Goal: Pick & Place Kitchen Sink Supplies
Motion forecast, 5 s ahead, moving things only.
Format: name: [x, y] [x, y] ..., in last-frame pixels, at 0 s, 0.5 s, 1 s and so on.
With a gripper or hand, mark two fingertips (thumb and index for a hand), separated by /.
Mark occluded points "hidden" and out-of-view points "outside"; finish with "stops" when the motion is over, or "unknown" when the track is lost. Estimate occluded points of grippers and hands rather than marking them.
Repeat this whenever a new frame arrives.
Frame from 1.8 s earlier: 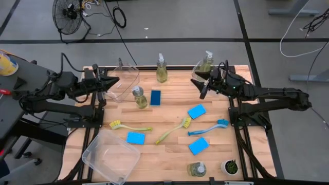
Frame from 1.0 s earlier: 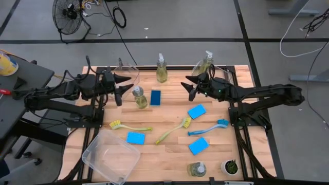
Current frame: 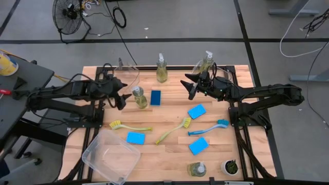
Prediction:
robot's left gripper: [128, 85]/[132, 95] [131, 87]/[135, 96] [125, 92]/[130, 100] [130, 95]/[134, 103] [131, 97]/[136, 104] [133, 91]/[139, 98] [136, 92]/[141, 99] [137, 92]/[142, 100] [137, 89]/[143, 99] [140, 89]/[146, 98] [144, 91]/[147, 95]

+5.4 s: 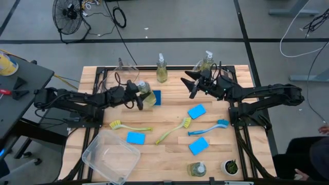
clear soap pump bottle: [147, 94] [152, 94] [160, 97] [167, 99] [168, 100] [168, 100] [167, 100] [167, 100] [168, 100] [170, 101] [180, 94]
hand on the left: [295, 170]/[295, 178] [301, 162]/[302, 171] [308, 149]/[309, 155] [314, 142]/[315, 146] [318, 140]/[317, 144] outside outside outside outside outside outside
hand on the right: [322, 133]/[318, 131] [314, 116]/[309, 115] [315, 105]/[311, 104] [315, 100]/[311, 99] [312, 98]/[308, 97] [310, 99]/[307, 97] [316, 100]/[312, 98] outside outside outside outside
robot's left gripper: [149, 87]/[151, 92] [154, 88]/[156, 94] [163, 92]/[164, 98] [171, 94]/[172, 101] [171, 94]/[172, 101] [171, 95]/[172, 101] [171, 95]/[172, 101] [171, 95]/[171, 101] [171, 95]/[171, 102] [170, 92]/[171, 103] [165, 88]/[167, 99]
robot's right gripper: [181, 78]/[185, 72] [180, 74]/[184, 67] [177, 83]/[179, 75] [170, 94]/[170, 85] [167, 92]/[168, 84] [165, 92]/[166, 84] [164, 91]/[164, 84] [164, 90]/[164, 86] [164, 90]/[164, 87] [165, 90]/[166, 87] [173, 86]/[174, 83]

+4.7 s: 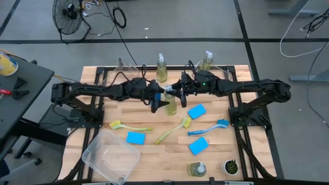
clear soap pump bottle: [170, 101] [186, 89] [204, 79] [223, 71] [223, 71] [223, 70] [223, 71] [221, 73] stops
robot's left gripper: [168, 92]/[170, 103] [163, 85]/[166, 96] [163, 85]/[166, 95] [162, 83]/[166, 94] stops
robot's right gripper: [167, 91]/[167, 88] [180, 81]/[181, 78] [205, 66]/[208, 64] [222, 61]/[226, 59] [226, 61]/[230, 60] [226, 60]/[230, 59] [226, 60]/[230, 59] [225, 61]/[228, 61] [224, 61]/[227, 61] [222, 61]/[228, 61] [220, 61]/[229, 61]

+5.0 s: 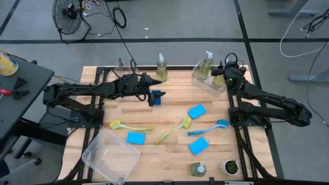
robot's left gripper: [162, 82]/[166, 93] [162, 82]/[166, 92] [162, 82]/[166, 92] [158, 68]/[165, 78] [156, 63]/[162, 72] [156, 59]/[163, 67] [155, 54]/[162, 61] [158, 55]/[165, 62] [159, 56]/[166, 62] [160, 57]/[165, 62] [161, 58]/[164, 60]
robot's right gripper: [220, 61]/[229, 61] [220, 61]/[230, 60] [223, 62]/[234, 60] [217, 64]/[227, 60] [205, 76]/[213, 69] [197, 81]/[204, 74] stops

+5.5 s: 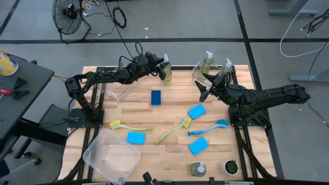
clear soap pump bottle: [167, 69] [176, 65] [182, 67] [188, 64] [196, 64] [197, 63] [196, 70] [196, 77] [194, 82] [192, 86] [189, 88]
robot's left gripper: [167, 59]/[169, 62] [175, 54]/[177, 57] [179, 55]/[181, 59] [189, 51]/[190, 55] [197, 52]/[198, 56] [197, 51]/[199, 55] [198, 53]/[199, 57] [199, 63]/[200, 66] [198, 76]/[199, 79] [196, 79]/[196, 83] [194, 78]/[196, 84]
robot's right gripper: [195, 81]/[202, 74] [199, 75]/[206, 68] [211, 67]/[219, 61] [211, 67]/[218, 61] [211, 66]/[219, 60] [216, 63]/[224, 58] [214, 65]/[222, 59] [212, 67]/[220, 61] [209, 70]/[218, 63] [204, 78]/[211, 71] [202, 83]/[208, 75]

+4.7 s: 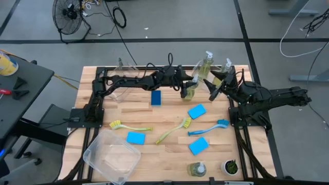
clear soap pump bottle: [191, 88] [189, 89] [189, 89] [189, 89] [189, 89] [189, 89] [189, 88] [192, 84] [204, 72] [208, 70] [205, 71]
hand on the left: outside outside outside outside outside [297, 43]/[294, 42] [257, 17]/[254, 20] outside outside outside outside
robot's left gripper: [195, 79]/[196, 83] [194, 77]/[196, 85] [186, 76]/[189, 86] [181, 70]/[184, 80] [179, 67]/[183, 78] [179, 66]/[183, 77] stops
robot's right gripper: [203, 79]/[210, 71] [202, 84]/[208, 76] [197, 88]/[203, 80] [192, 86]/[198, 78] [186, 85]/[192, 77] [185, 83]/[191, 76] [187, 81]/[189, 78] [191, 77]/[193, 74] [209, 63]/[212, 62] [210, 61]/[214, 59] [204, 62]/[207, 61]

